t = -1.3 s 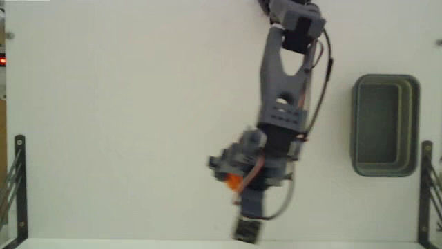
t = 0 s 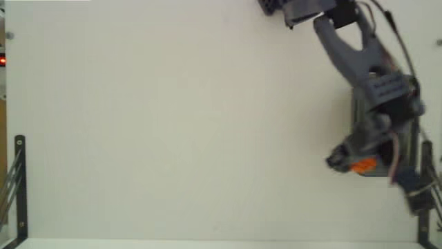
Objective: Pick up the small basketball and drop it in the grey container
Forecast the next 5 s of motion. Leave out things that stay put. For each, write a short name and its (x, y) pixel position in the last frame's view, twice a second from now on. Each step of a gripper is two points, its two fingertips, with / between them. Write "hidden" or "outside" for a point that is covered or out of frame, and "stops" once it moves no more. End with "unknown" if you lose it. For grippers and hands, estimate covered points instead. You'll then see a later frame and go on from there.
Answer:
small orange basketball: (361, 154) (385, 141) (390, 138) (394, 136) (378, 130) (376, 114) (378, 110) (382, 108) (384, 107) stops
gripper: (372, 156)/(353, 115) (398, 139)/(372, 101) (406, 134)/(378, 97) (406, 134)/(378, 97) (408, 133)/(368, 81) (408, 133)/(368, 81) (408, 133)/(368, 81) (408, 133)/(368, 81) (407, 132)/(367, 80) (393, 132)/(357, 78) (366, 130)/(339, 73)

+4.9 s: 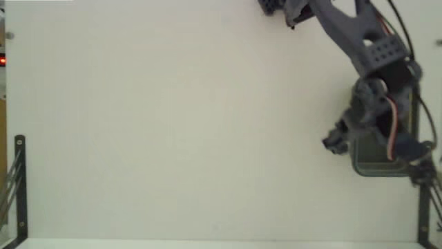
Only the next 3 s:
gripper: (372, 131)/(343, 74) (343, 124)/(324, 65) (319, 113)/(310, 55) (302, 103)/(301, 47) stops

